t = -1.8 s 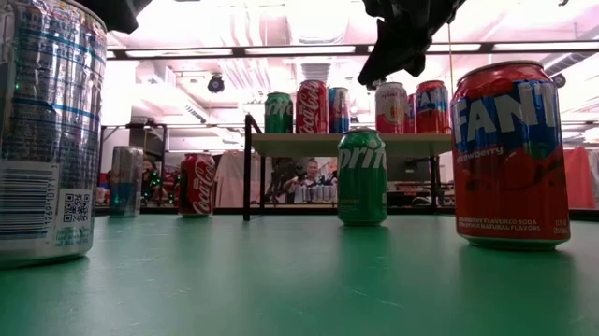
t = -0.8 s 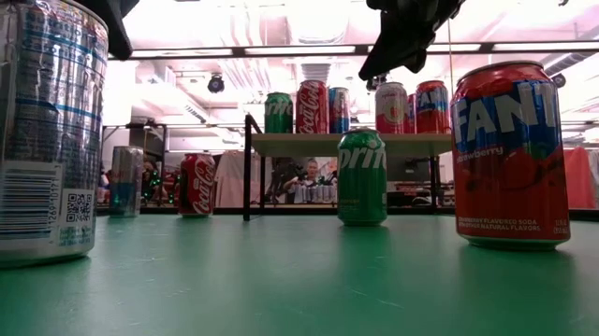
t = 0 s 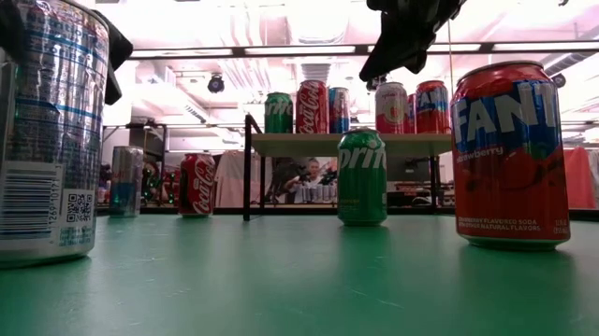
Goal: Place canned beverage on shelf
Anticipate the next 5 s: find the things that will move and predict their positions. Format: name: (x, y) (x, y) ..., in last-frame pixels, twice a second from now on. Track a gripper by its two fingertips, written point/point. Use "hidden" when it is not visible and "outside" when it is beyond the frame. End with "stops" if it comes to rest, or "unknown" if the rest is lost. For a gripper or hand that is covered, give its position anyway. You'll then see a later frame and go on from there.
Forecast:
slim silver and blue Red Bull can: (49, 129) (146, 79) (196, 53) (215, 42) (233, 31) (256, 32) (306, 26) (317, 15) (317, 4) (313, 1) (306, 3)
robot's left gripper: (115, 87)/(6, 20) (163, 45)/(133, 11) (222, 31)/(220, 13) (231, 25)/(232, 8) (235, 9)/outside outside outside outside outside outside outside
robot's right gripper: (360, 78)/(360, 78) (358, 65)/(358, 65) (312, 38)/(312, 40) (248, 23)/(262, 38) (233, 47)/(254, 59) (254, 56)/(265, 61) (306, 32)/(316, 42) outside/(315, 3) outside/(315, 7) outside/(314, 9) outside/(321, 19)

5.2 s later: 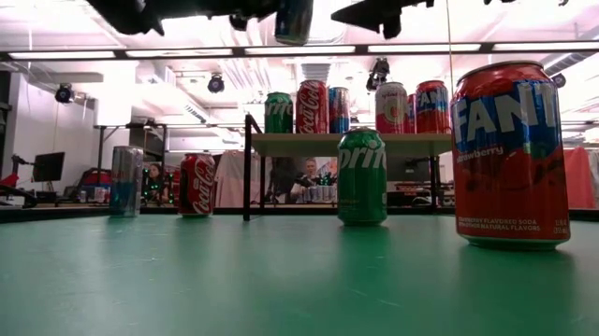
slim silver and blue Red Bull can: (297, 7) (283, 22) (287, 31) (291, 35) (338, 45) (346, 72) (345, 91) (344, 100) (348, 100) stops
robot's left gripper: outside (281, 7)/outside (286, 15)/(291, 2) (285, 18)/outside (267, 2)/outside outside (252, 13)/(250, 5) (251, 18)/(251, 10) stops
robot's right gripper: outside/(329, 15) outside outside outside outside/(335, 8) (332, 41)/(343, 50) (334, 58)/(347, 66) (331, 69)/(344, 76) (332, 71)/(349, 78) (333, 67)/(353, 74) (327, 41)/(346, 49)

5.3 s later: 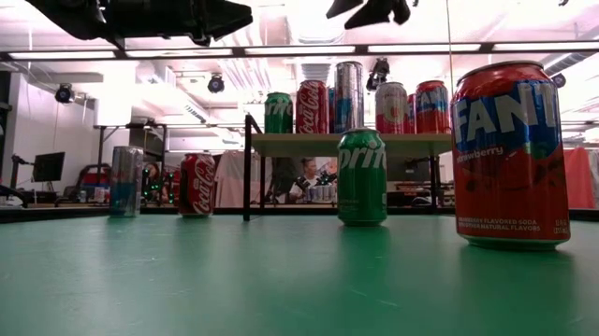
robot's left gripper: (252, 19)/(251, 12) (282, 25)/(282, 24) (330, 37)/(330, 37) (334, 46)/(334, 46) (340, 59)/(340, 59) (339, 61)/(339, 61) (341, 58)/(341, 58) (333, 40)/(333, 40) (279, 7)/(279, 7) outside (244, 4)/(244, 4)
robot's right gripper: (328, 18)/(344, 27) (364, 34)/(365, 34) (362, 42)/(362, 42) (351, 59)/(351, 59) (351, 60)/(351, 60) (357, 61)/(357, 61) (356, 67)/(356, 67) (355, 54)/(355, 54) (339, 63)/(339, 63) (345, 79)/(345, 79) (354, 87)/(354, 87)

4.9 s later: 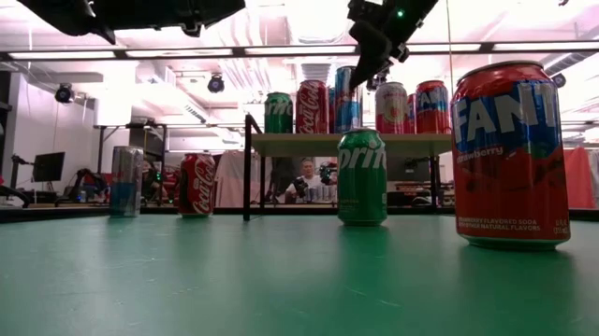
robot's left gripper: (244, 5)/(244, 5) (244, 4)/(244, 4) (244, 5)/(244, 5) (244, 5)/(244, 5) (244, 5)/(244, 5) (244, 5)/(244, 5) (246, 11)/(246, 11) (231, 34)/(231, 34) (115, 29)/(115, 29) outside outside
robot's right gripper: (353, 86)/(353, 86) (356, 89)/(356, 89) (358, 89)/(358, 89) (354, 85)/(354, 85) (352, 86)/(352, 86) (351, 83)/(351, 83) (339, 46)/(339, 46) (332, 31)/(332, 31) (332, 28)/(332, 28) (332, 23)/(332, 23) (332, 22)/(332, 22)

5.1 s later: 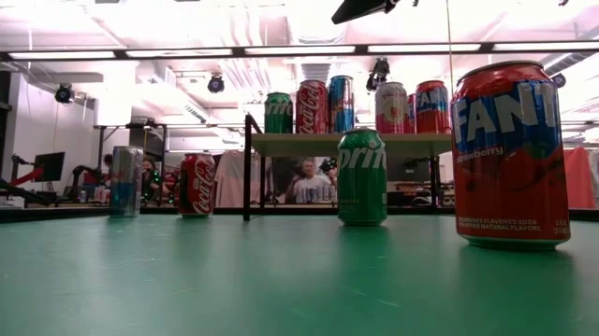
pink and white Spindrift can: hidden hidden hidden hidden hidden (75, 60) (160, 37) (190, 28) (207, 28) (249, 27) (315, 11)
robot's left gripper: outside outside outside outside outside (86, 58)/(109, 33) (153, 35)/(174, 9) (176, 24)/outside (191, 18)/outside (205, 9)/outside outside
robot's right gripper: (332, 22)/(332, 22) (332, 16)/(332, 16) (334, 6)/(334, 6) (335, 7)/(335, 7) (336, 3)/(336, 3) (323, 11)/(323, 12) (268, 22)/(275, 33) (214, 15)/(236, 34) (197, 29)/(217, 39) (248, 36)/(261, 42) (316, 11)/(326, 24)

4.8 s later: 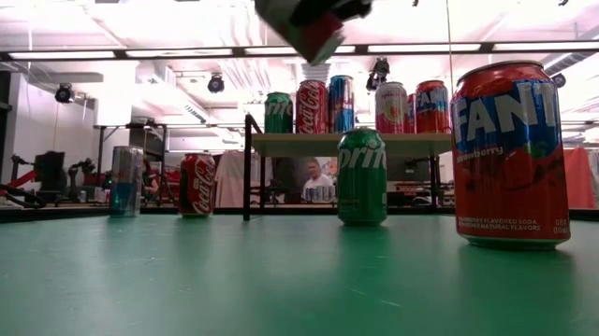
pink and white Spindrift can: (299, 16) (341, 3) (349, 0) (349, 0) (349, 0) (343, 3) (329, 14) (318, 30) (317, 33) (318, 31) (323, 32)
robot's left gripper: outside outside outside outside outside outside outside (312, 12)/(328, 3) (311, 11)/(328, 3) (312, 8)/outside (311, 6)/outside
robot's right gripper: (294, 24)/(304, 33) outside/(343, 9) outside outside outside outside outside/(348, 5) outside/(357, 1) outside/(324, 3) outside/(314, 12) outside/(317, 11)

